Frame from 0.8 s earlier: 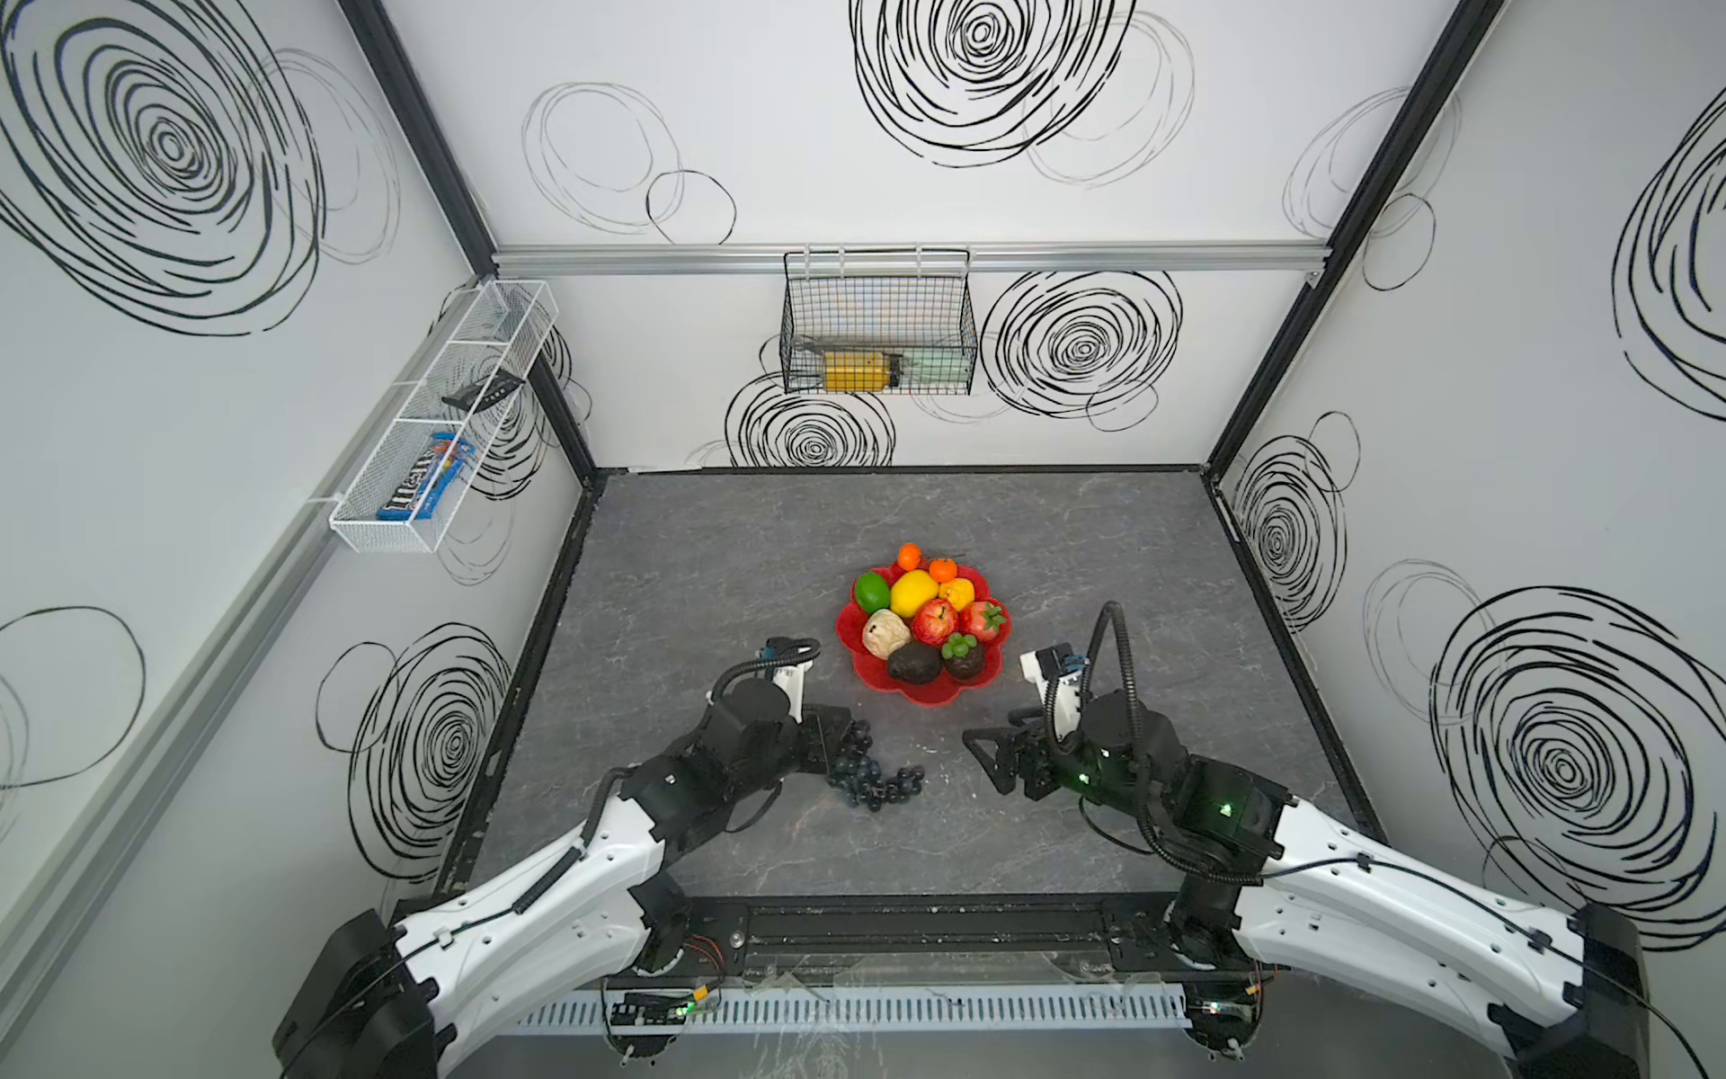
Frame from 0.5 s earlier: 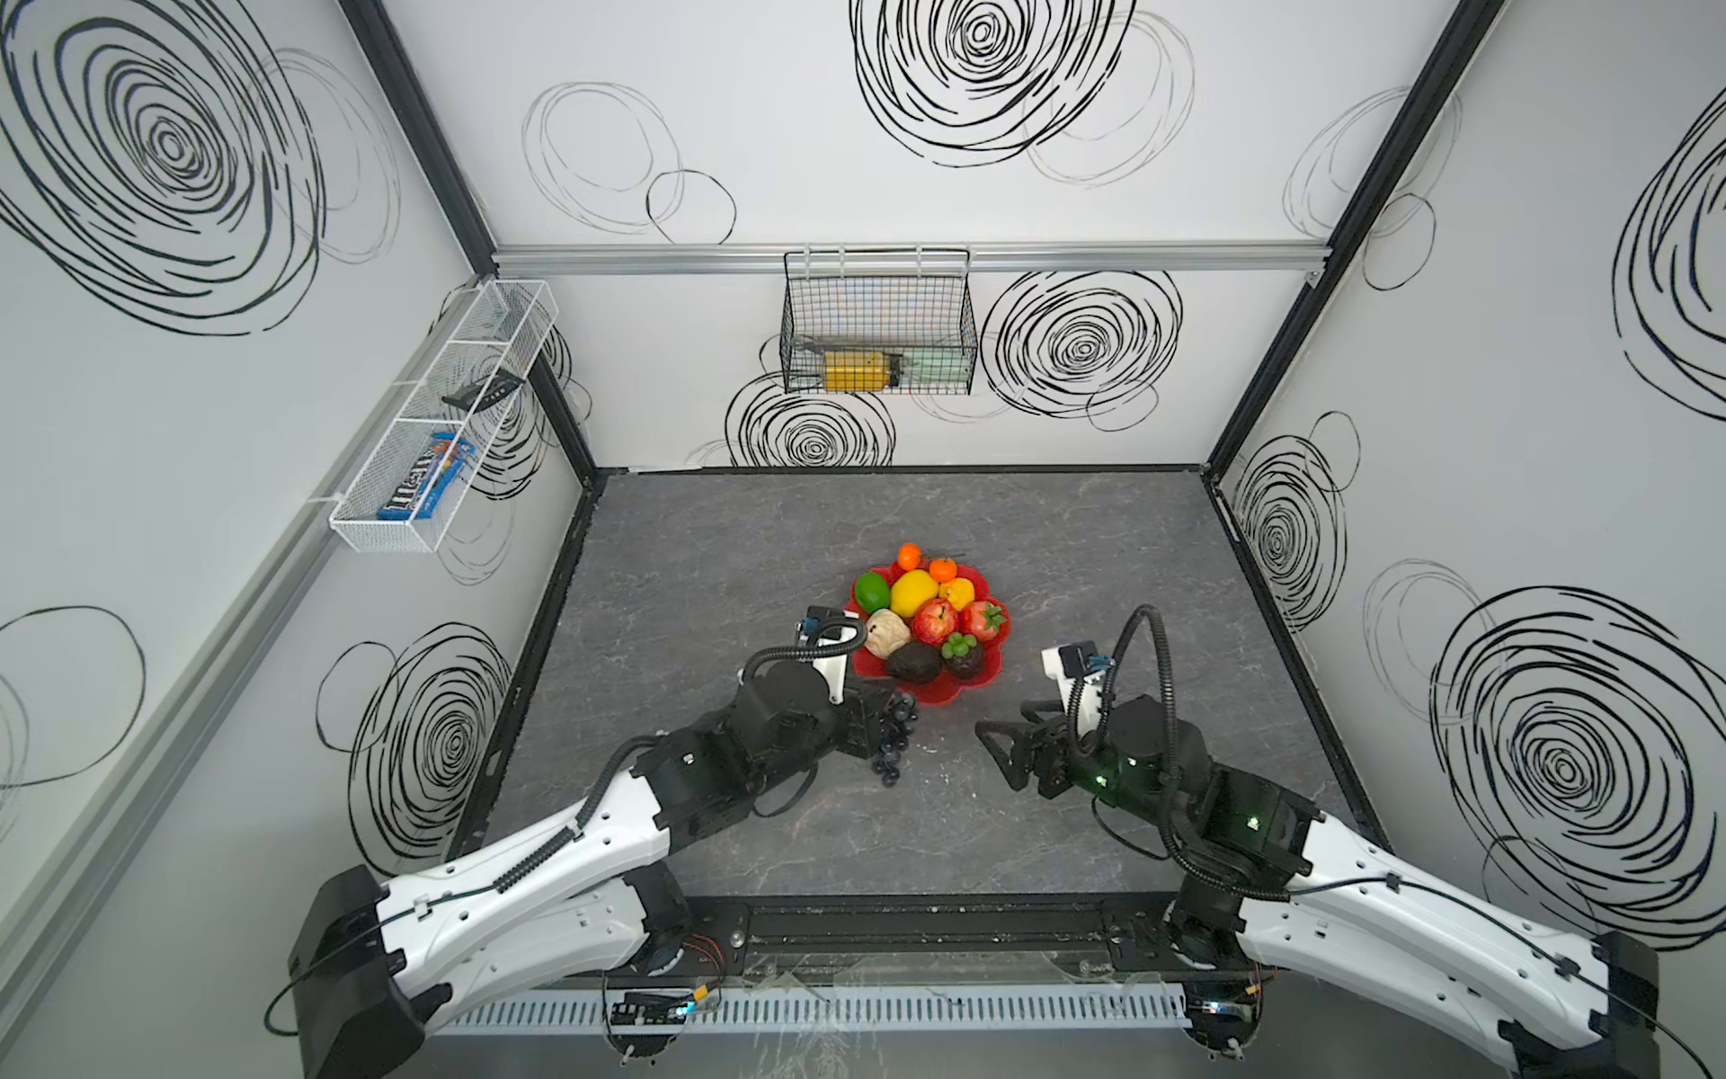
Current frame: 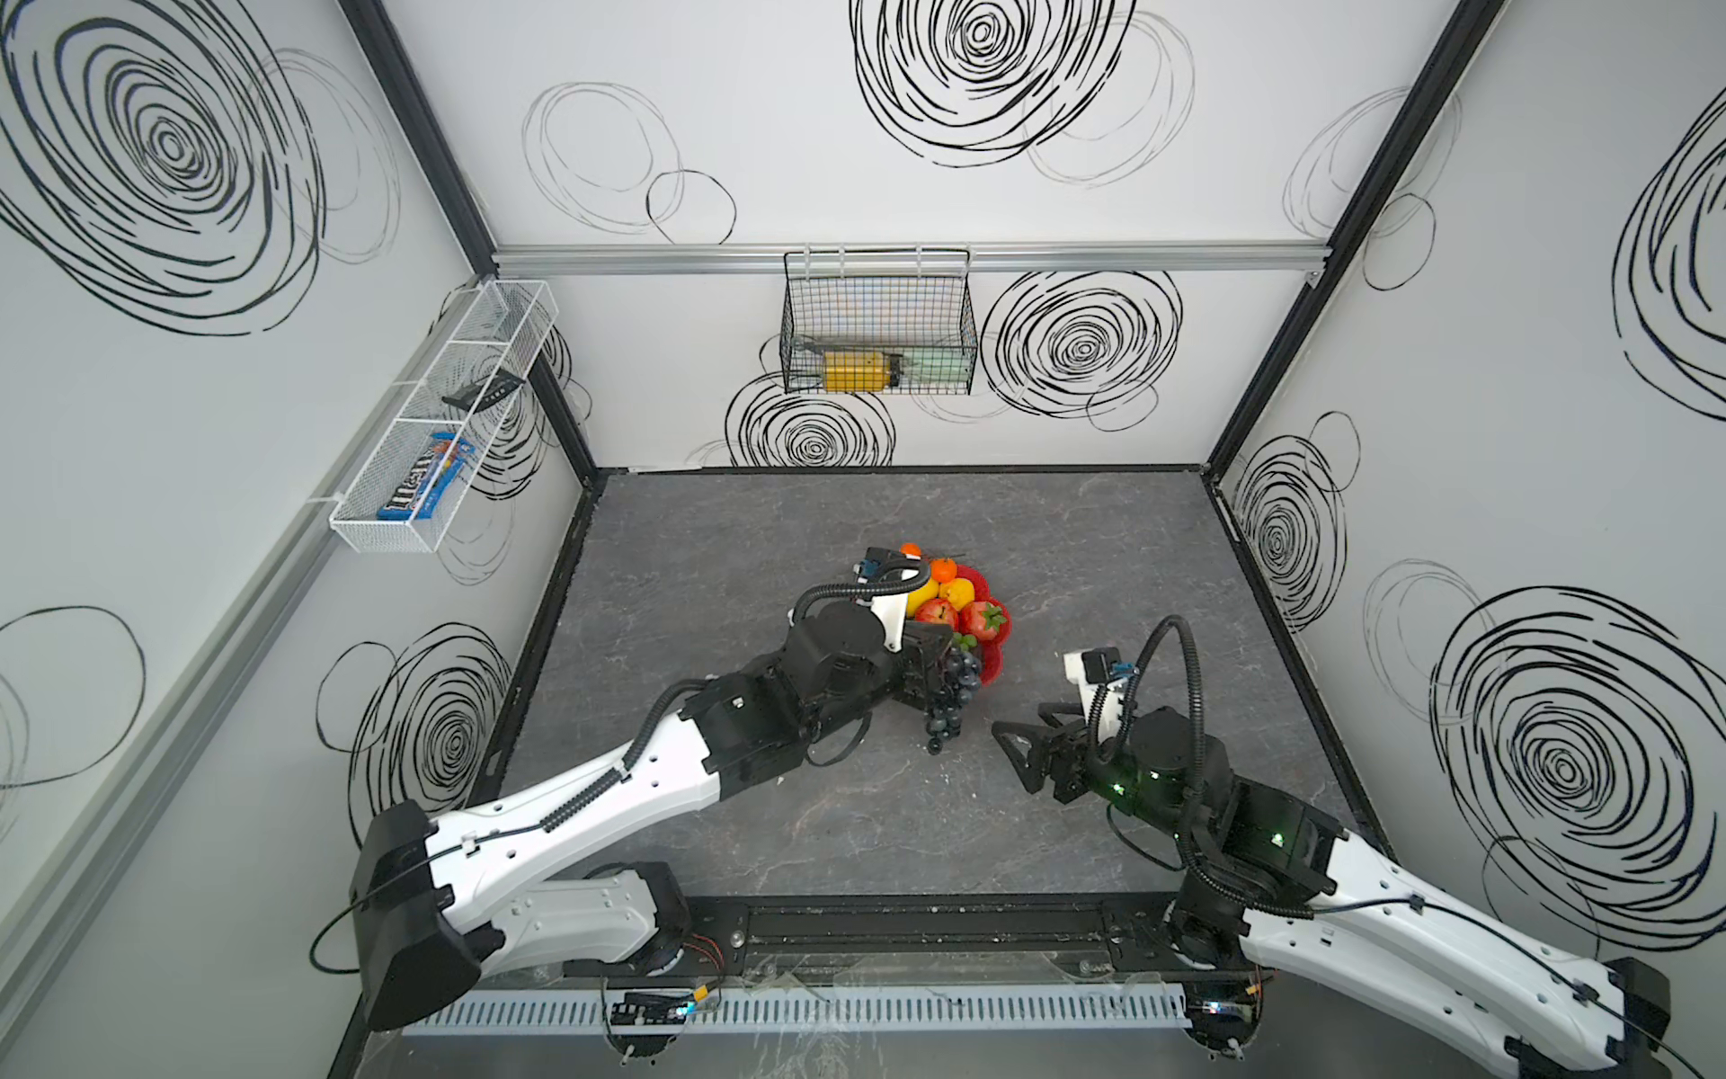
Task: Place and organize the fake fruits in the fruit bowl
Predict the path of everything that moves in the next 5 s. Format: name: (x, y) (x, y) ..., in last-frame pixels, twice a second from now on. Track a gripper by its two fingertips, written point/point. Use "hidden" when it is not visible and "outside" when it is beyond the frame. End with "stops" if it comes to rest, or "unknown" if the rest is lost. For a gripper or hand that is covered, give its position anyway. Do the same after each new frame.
bunch of dark grapes: (949, 691) (960, 669) (955, 659) (952, 653) (932, 666) (911, 664) (906, 669) (904, 667) stops
left gripper: (966, 647)/(957, 666) (976, 629)/(968, 647) (966, 619)/(958, 639) (957, 612)/(949, 634) (931, 628)/(923, 650) (897, 626)/(889, 645) (890, 630)/(881, 649) (890, 623)/(880, 644) (880, 591)/(874, 624) (731, 619)/(795, 616) (638, 650)/(733, 626)
right gripper: (992, 728)/(1041, 707) (1001, 731)/(1046, 712) (1001, 732)/(1046, 715) (998, 734)/(1046, 718) (998, 734)/(1044, 718) (995, 734)/(1044, 718) (995, 734)/(1044, 718) (995, 734)/(1044, 718) (1010, 705)/(1066, 688) (1071, 620)/(1133, 619) (1119, 602)/(1197, 618)

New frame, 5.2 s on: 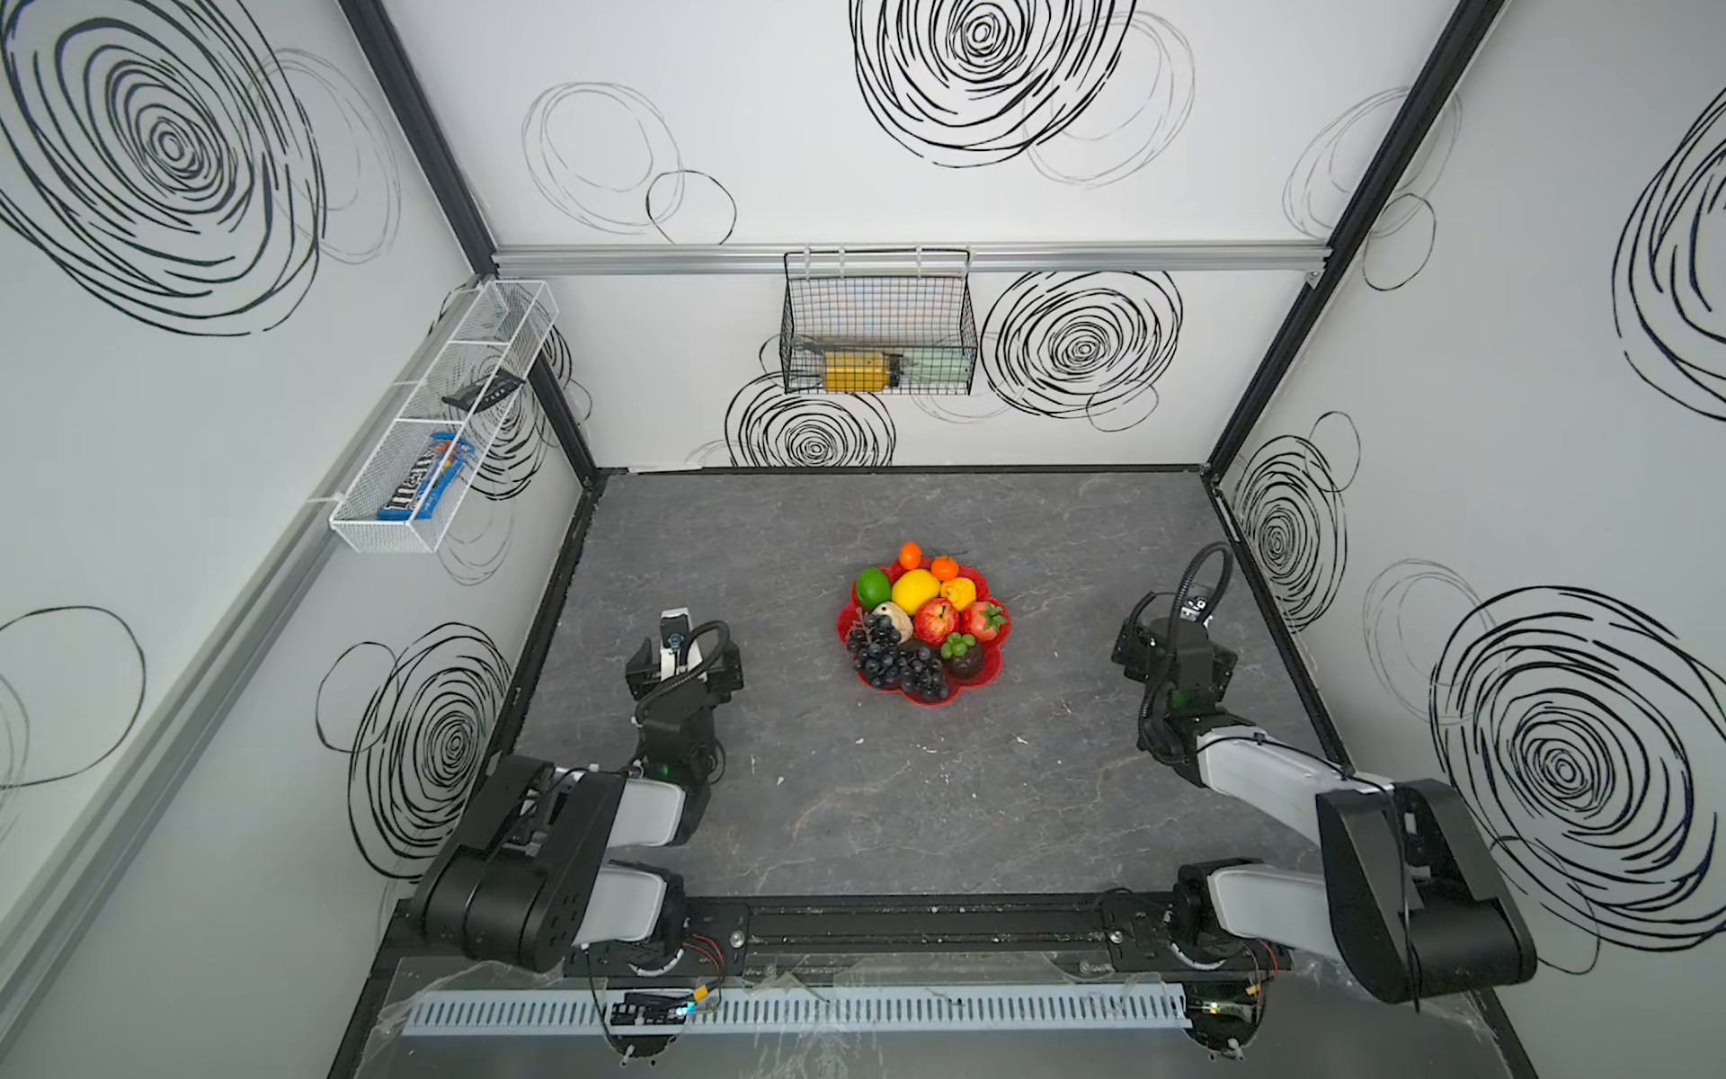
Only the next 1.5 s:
left gripper: (639, 650)/(725, 631) (646, 618)/(720, 609) stops

